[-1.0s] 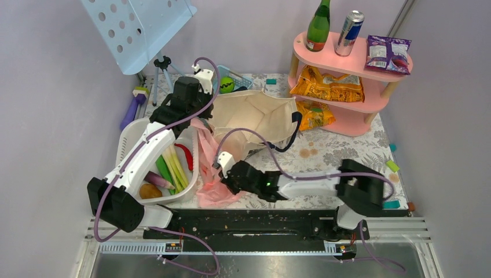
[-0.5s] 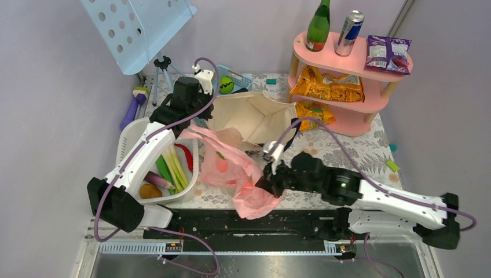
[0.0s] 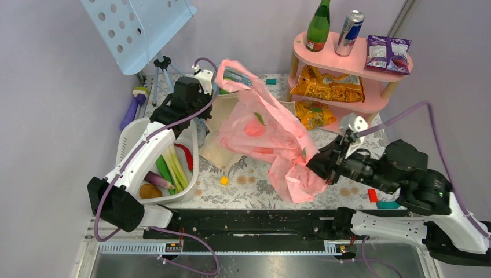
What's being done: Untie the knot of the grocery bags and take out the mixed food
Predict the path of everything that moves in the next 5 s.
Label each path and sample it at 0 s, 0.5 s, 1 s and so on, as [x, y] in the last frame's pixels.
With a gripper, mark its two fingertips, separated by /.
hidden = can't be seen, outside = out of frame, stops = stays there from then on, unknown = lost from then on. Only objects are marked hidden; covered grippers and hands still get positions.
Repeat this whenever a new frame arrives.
pink plastic grocery bag: [271, 136] [278, 133] [266, 128] [255, 117] [251, 118] [248, 123] stops
robot's left gripper: [211, 107]/[211, 107] [213, 108]/[214, 108] [215, 108]/[215, 108] [216, 109]/[217, 109] [220, 110]/[220, 110] [221, 111]/[221, 111] [220, 110]/[220, 110] [206, 103]/[227, 110] [166, 95]/[194, 95] [125, 118]/[154, 107] [124, 124]/[151, 112]
robot's right gripper: [295, 156]/[295, 156] [297, 148]/[297, 148] [275, 141]/[275, 141] [253, 108]/[253, 108] [248, 130]/[248, 130] [240, 124]/[259, 117] [241, 120]/[262, 114] [268, 110]/[290, 109] [318, 98]/[345, 100] [341, 109]/[371, 112] [342, 112]/[372, 116]

